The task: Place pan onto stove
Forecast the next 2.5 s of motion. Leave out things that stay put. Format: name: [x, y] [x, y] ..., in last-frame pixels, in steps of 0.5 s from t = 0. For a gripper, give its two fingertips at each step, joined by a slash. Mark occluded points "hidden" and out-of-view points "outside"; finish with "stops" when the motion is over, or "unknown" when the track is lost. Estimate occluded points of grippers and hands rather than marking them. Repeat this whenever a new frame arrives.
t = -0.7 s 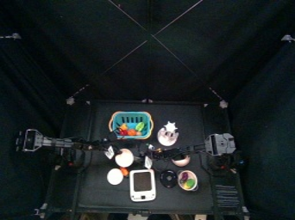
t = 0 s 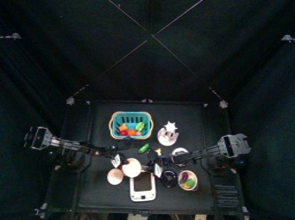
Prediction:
white toy frying pan: [133, 168] [140, 175] [143, 178] [143, 175] [144, 174] [143, 180]
robot's left gripper: [129, 161]/[130, 166] [137, 174]/[138, 180] [139, 172]/[139, 181] [135, 161]/[135, 171] stops
robot's right gripper: [146, 171]/[146, 167] [154, 181]/[155, 176] [156, 179]/[156, 177] [155, 182]/[156, 178] [157, 184]/[158, 178] [158, 189]/[159, 183]

